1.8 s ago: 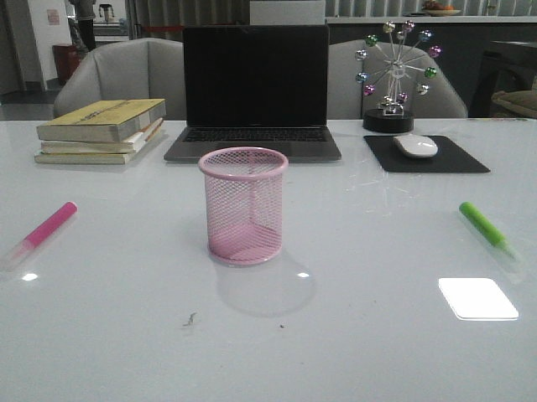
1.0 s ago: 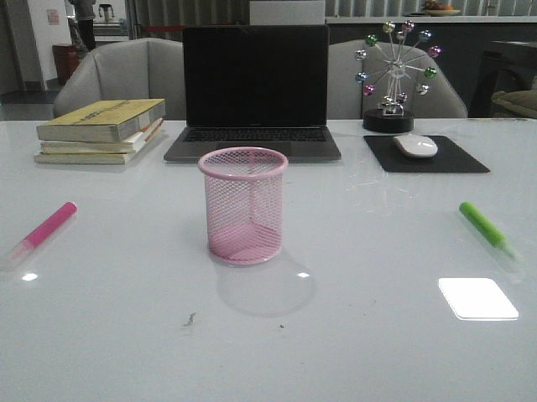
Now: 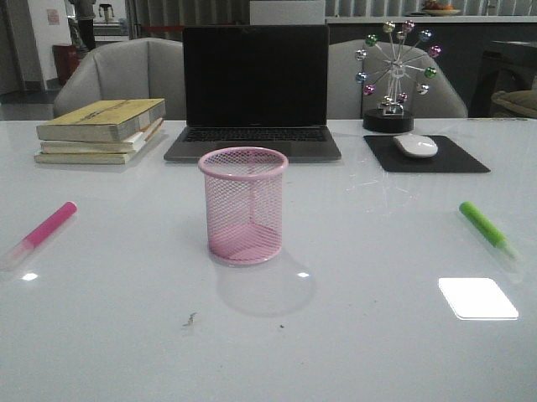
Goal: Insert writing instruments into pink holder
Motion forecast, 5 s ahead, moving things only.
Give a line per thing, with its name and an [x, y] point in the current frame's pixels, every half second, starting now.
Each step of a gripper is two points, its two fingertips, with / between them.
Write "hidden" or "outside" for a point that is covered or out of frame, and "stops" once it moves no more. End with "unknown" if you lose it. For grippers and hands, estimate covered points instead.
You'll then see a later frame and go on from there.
green highlighter pen: [491, 234] [491, 234] [491, 234] [491, 234] [491, 234] [488, 233] [447, 149] [360, 11] [312, 46] [265, 82] [229, 124]
robot's right gripper: outside outside outside [492, 137]/outside [470, 222]/[520, 220] [467, 240]/[507, 239] [462, 220]/[486, 219] outside [227, 47]/[252, 48] [215, 109]/[239, 107] [211, 109]/[243, 107]

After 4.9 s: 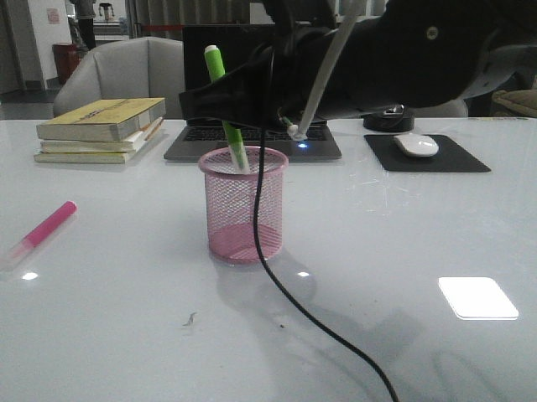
green highlighter pen: [227, 111] [236, 176] [237, 190] stops
pink highlighter pen: [39, 235] [39, 235] [39, 235] [39, 235] [39, 235] [39, 235] [39, 235] [39, 235] [39, 235] [40, 235] [62, 184]
robot's left gripper: outside outside outside outside outside/[32, 100] [33, 168]/[70, 166] [42, 182]/[79, 181] [56, 214]/[92, 216] [47, 225]/[83, 229] [53, 231]/[79, 234] [68, 215]/[83, 216]
robot's right gripper: [215, 109]/[239, 107] [263, 94]/[307, 94] outside outside stops

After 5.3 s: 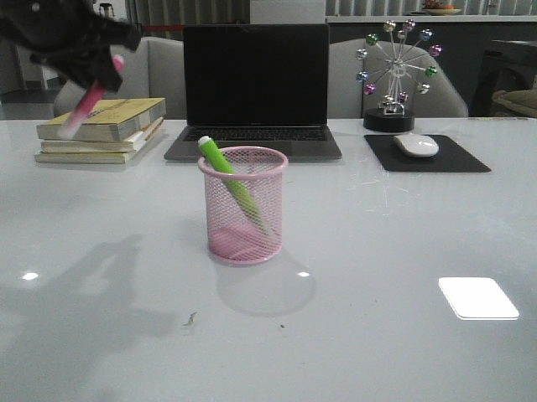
pink highlighter pen: [91, 98] [196, 42] [244, 80] [247, 109] [257, 174] [259, 185] stops
robot's left gripper: [103, 88]/[119, 89] [207, 12]/[224, 10] [249, 79]/[266, 79] [247, 79]/[268, 78] [219, 9]/[257, 12] outside outside outside outside stops

